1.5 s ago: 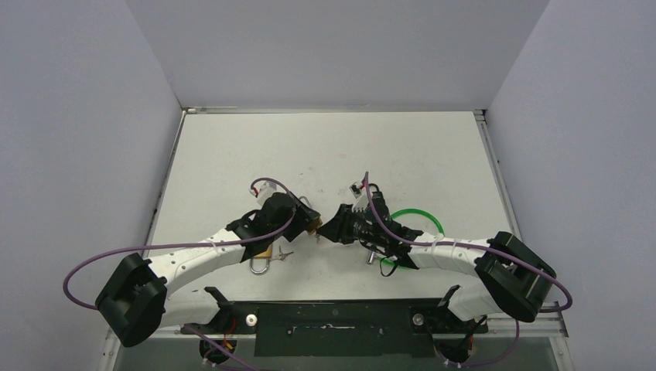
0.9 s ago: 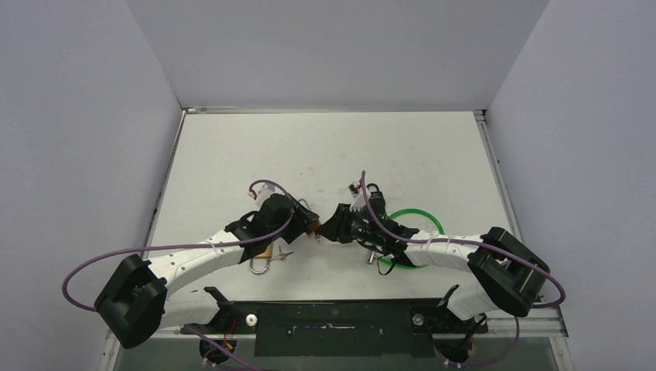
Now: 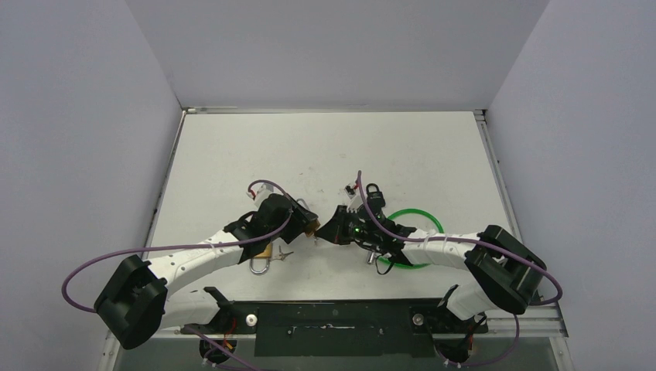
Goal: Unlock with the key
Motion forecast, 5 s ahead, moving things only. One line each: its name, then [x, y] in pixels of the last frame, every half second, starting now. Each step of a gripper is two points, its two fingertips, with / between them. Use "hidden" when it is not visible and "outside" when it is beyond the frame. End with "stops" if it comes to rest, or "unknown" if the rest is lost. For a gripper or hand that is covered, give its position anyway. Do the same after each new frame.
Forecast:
long-shackle brass padlock: [308, 216] [309, 207] [310, 198] [319, 199] [333, 209] [337, 216] [340, 219] [327, 214] [311, 204] [300, 194] [299, 187]
bunch of small silver keys: [316, 238] [315, 230] [315, 222] [319, 226] [327, 239] [333, 242] [337, 243] [325, 238] [310, 227] hidden hidden
robot's left gripper: [307, 227]/[316, 218] [304, 219]/[311, 210] [313, 202]/[318, 196] [315, 199]/[325, 204] [331, 214]/[337, 225] [334, 218]/[339, 229] [322, 201]/[336, 219] [291, 199]/[315, 204] [280, 202]/[306, 203] [272, 202]/[299, 201] [271, 201]/[299, 201]
robot's right gripper: [316, 234]/[316, 234] [313, 226]/[313, 226] [322, 213]/[323, 215] [334, 197]/[347, 193] [329, 198]/[338, 194] [330, 199]/[330, 198] [332, 195]/[332, 195] [327, 201]/[328, 201] [304, 185]/[304, 185] [289, 174]/[289, 175] [291, 158]/[303, 161]

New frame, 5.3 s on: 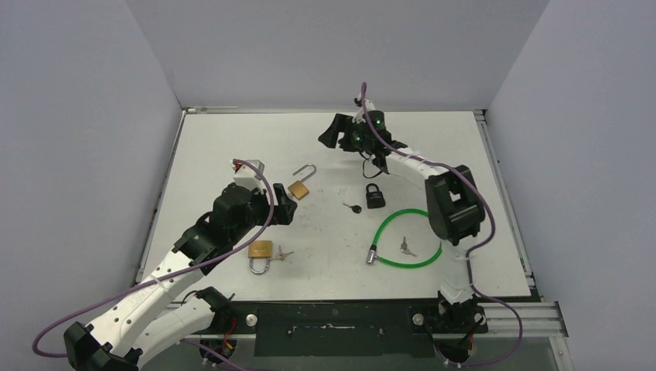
black padlock: [375, 197] [375, 197] [375, 197] [375, 197] [375, 197] [375, 197] [375, 197] hidden hidden [321, 222] [321, 222]
robot's left gripper: [267, 201]/[295, 203] [267, 205]/[294, 204] [270, 212]/[296, 209] [270, 212]/[297, 210] [271, 214]/[298, 211] [272, 215]/[298, 212] [271, 214]/[297, 211] [252, 212]/[278, 204] [238, 215]/[264, 204] stops
robot's right gripper: [318, 139]/[335, 141] [349, 193]/[364, 191] [348, 212]/[361, 206] [348, 206]/[363, 199] [363, 197]/[389, 193] [365, 206]/[385, 203] [366, 201]/[381, 199] [336, 212]/[350, 205] [323, 228]/[338, 220] [307, 231]/[329, 222] [325, 204]/[347, 200]

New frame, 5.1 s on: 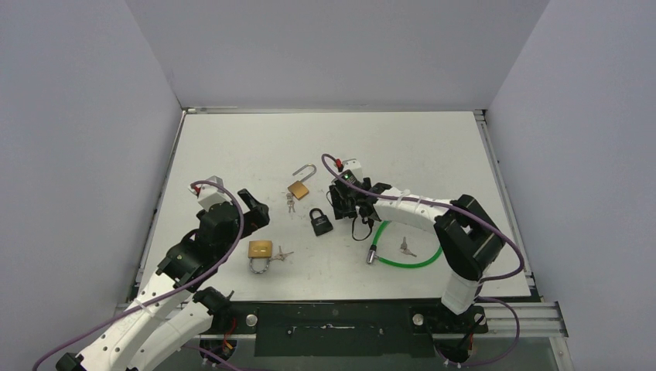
robot's left gripper: [240, 218]/[266, 206] [243, 220]/[269, 209] [248, 220]/[273, 209] [255, 222]/[280, 212] [258, 224]/[282, 213] [261, 224]/[284, 213] [284, 224]/[303, 212] [300, 213]/[306, 208] [308, 213]/[308, 213] [314, 199]/[314, 199] [318, 192]/[318, 192]
robot's right gripper: [341, 211]/[359, 207] [347, 210]/[356, 207] [342, 210]/[353, 207] [345, 215]/[354, 212] [344, 213]/[356, 209] [347, 211]/[353, 210] [325, 215]/[330, 211] [303, 231]/[307, 226] [298, 234]/[311, 218] [317, 213]/[323, 207] [318, 209]/[319, 207]

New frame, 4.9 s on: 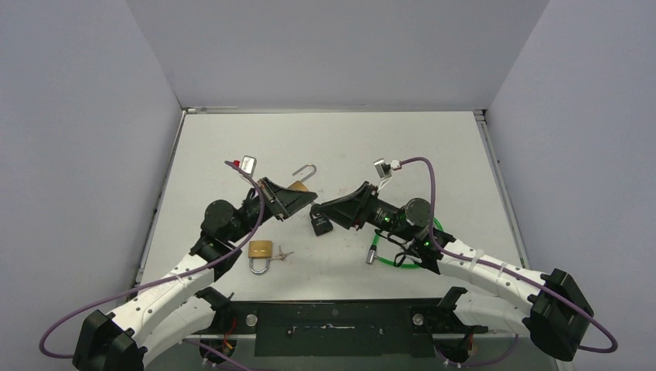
black padlock: [321, 222] [321, 222] [321, 222] [321, 222] [321, 222] [319, 222] [314, 220] [309, 218] stops
black-headed key: [315, 206] [316, 204] [331, 216] [354, 222] [364, 228] [363, 233] [346, 241] [329, 249] [322, 246] [319, 241] [320, 240]
robot's left gripper: [316, 193]/[316, 193] [318, 190]/[318, 190] [286, 193]/[301, 185] [297, 227]/[323, 220] [308, 226]/[333, 222] [313, 224]/[329, 220] [313, 227]/[326, 223] [308, 215]/[318, 206] [303, 221]/[311, 212] stops
robot's right gripper: [318, 209]/[320, 206] [316, 210]/[316, 210] [329, 219]/[329, 219] [352, 232]/[353, 231] [363, 240]/[363, 240] [367, 240]/[368, 240] [362, 243]/[362, 243] [334, 261]/[335, 261] [325, 255]/[325, 255] [319, 250]/[320, 249] [320, 245]/[320, 245]

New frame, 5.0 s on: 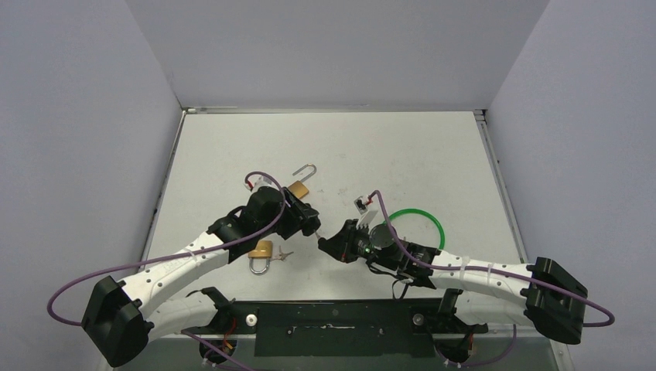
black padlock: [308, 220] [304, 218] [301, 214] [304, 210] [314, 199] [322, 217] [327, 228] [334, 229] [346, 223] [355, 217] [349, 204]
black-headed key: [320, 240] [313, 231] [308, 224] [311, 221] [319, 217] [320, 235] [320, 247] [326, 247] [338, 239] [345, 232] [340, 217]
robot's left gripper: [307, 222]/[316, 213] [304, 218]/[312, 209] [299, 216]/[308, 206] [303, 210]/[311, 201] [313, 197]/[320, 193] [323, 206]/[330, 213] [332, 218]/[336, 229] [336, 220]/[339, 241] [312, 202]/[329, 219] [305, 206]/[326, 215] [304, 213]/[325, 218]
robot's right gripper: [320, 245]/[321, 245] [314, 238]/[314, 238] [307, 228]/[308, 228] [310, 224]/[310, 224] [319, 212]/[324, 219] [340, 196]/[352, 192] [326, 206]/[333, 204] [332, 213]/[332, 212] [342, 205]/[343, 205] [354, 202]/[355, 203] [344, 179]/[345, 179]

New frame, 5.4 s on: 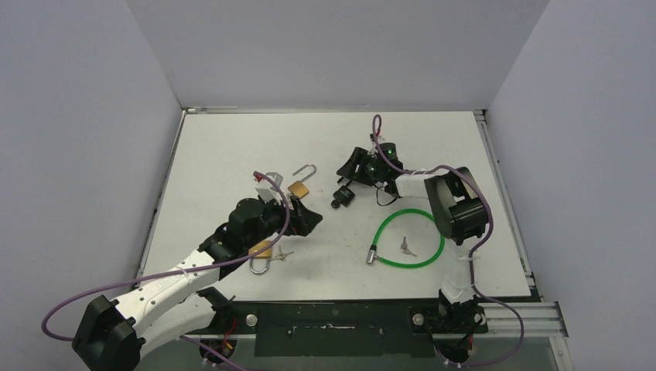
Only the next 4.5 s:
pair of silver keys: [407, 248] [407, 248] [407, 248] [407, 248] [405, 243] [388, 217] [404, 208] [430, 216] [435, 222] [425, 215]
green cable lock: [406, 239] [406, 239] [406, 239] [406, 239] [406, 239] [406, 239] [406, 239] [406, 239] [406, 239] [380, 232]
robot's left gripper: [300, 212]/[321, 216] [293, 214]/[317, 217] [291, 215]/[315, 217] [292, 215]/[315, 217] [292, 215]/[315, 217] [297, 216]/[319, 218] [324, 228]/[345, 231] [370, 229]/[383, 233] [378, 232]/[383, 234] [364, 234]/[364, 235]
robot's right gripper: [338, 172]/[348, 176] [367, 164]/[386, 167] [405, 227]/[417, 231] [401, 243]/[407, 246] [403, 240]/[403, 240] [391, 213]/[391, 213] [392, 209]/[392, 209] [433, 213]/[433, 213] [436, 220]/[436, 220] [431, 216]/[431, 216]

